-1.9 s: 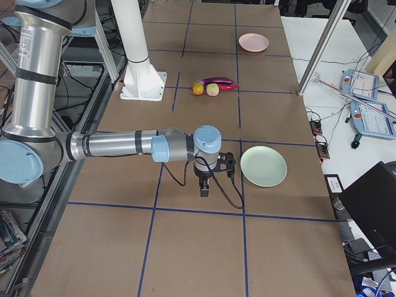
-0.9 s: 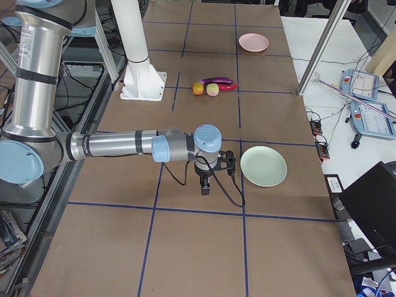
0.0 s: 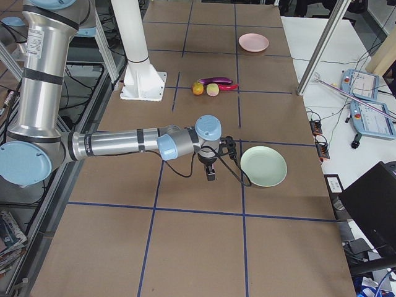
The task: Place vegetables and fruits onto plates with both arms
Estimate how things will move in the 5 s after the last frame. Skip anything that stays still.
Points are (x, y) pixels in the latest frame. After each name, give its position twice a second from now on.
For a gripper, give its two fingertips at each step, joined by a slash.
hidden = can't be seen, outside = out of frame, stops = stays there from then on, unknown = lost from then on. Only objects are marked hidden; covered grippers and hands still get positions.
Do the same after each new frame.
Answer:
yellow-pink peach: (212, 90) (212, 90) (212, 90) (212, 90) (213, 90) (216, 91) (232, 111) (253, 143) (265, 167) (266, 175) (261, 174)
purple eggplant: (215, 81) (215, 81) (215, 81) (215, 81) (215, 81) (215, 81) (215, 81) (215, 81) (215, 81) (220, 77) (229, 70)
robot's left gripper: outside/(213, 1) outside/(214, 1) outside/(214, 1) outside/(215, 1) outside/(215, 1) (219, 0)/(217, 5) (222, 21)/(222, 24) (215, 54)/(215, 58) (207, 77)/(208, 82) (205, 80)/(206, 84) (209, 80)/(209, 82)
robot's right gripper: (205, 159)/(209, 177) (215, 122)/(217, 138) (216, 87)/(215, 101) (217, 78)/(214, 90) (215, 83)/(212, 94) (215, 86)/(214, 94) (229, 100)/(230, 109) (256, 146)/(260, 155) (263, 159)/(269, 169) (263, 149)/(270, 162) (261, 142)/(267, 155)

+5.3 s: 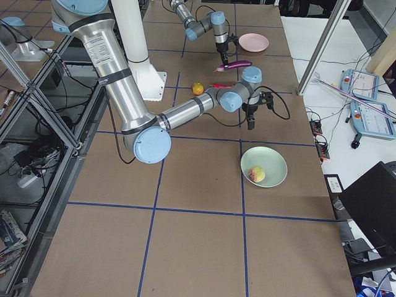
red-yellow pomegranate: (197, 88) (197, 88) (197, 88) (200, 88) (204, 86) (208, 85) (225, 105) (245, 130) (255, 151) (257, 157) (261, 158)
purple eggplant: (234, 66) (247, 53) (260, 40) (264, 38) (264, 39) stops
red chili pepper: (225, 87) (225, 87) (225, 87) (225, 87) (225, 87) (225, 87) (225, 87) (225, 87) (235, 79) (247, 62) (256, 46)
robot's left gripper: (224, 68)/(225, 70) (247, 44)/(247, 46) (254, 37)/(254, 40) (257, 36)/(257, 41) (258, 35)/(259, 43) (241, 56)/(242, 62) (220, 78)/(220, 84) (218, 86)/(218, 91) (228, 83)/(228, 84) (247, 57)/(248, 58) (257, 38)/(257, 40)
robot's right gripper: (248, 117)/(251, 131) (212, 88)/(211, 101) (197, 81)/(197, 93) (197, 80)/(196, 91) (197, 82)/(197, 93) (205, 80)/(204, 90) (232, 97)/(233, 107) (251, 126)/(255, 136) (252, 146)/(257, 156) (255, 151)/(260, 163) (257, 138)/(262, 151)

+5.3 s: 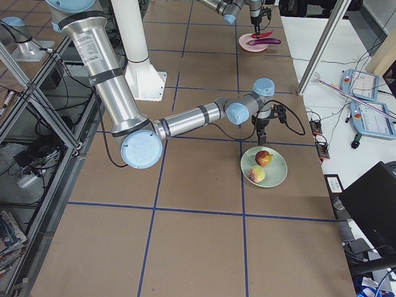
red chili pepper: (262, 35) (261, 46) stops
robot's left gripper: (257, 37)/(257, 39) (257, 35)/(258, 42) (257, 32)/(257, 39) (254, 13)/(252, 18) (240, 1)/(238, 6) outside/(228, 1) outside/(218, 1) outside/(214, 1) stops
robot's right gripper: (257, 130)/(260, 144) (255, 126)/(258, 141) (252, 127)/(255, 142) (245, 152)/(247, 171) (227, 171)/(229, 191) (220, 167)/(222, 187) (210, 167)/(211, 187) (206, 166)/(208, 186) (206, 164)/(208, 183) (205, 164)/(207, 183) (202, 167)/(204, 186)

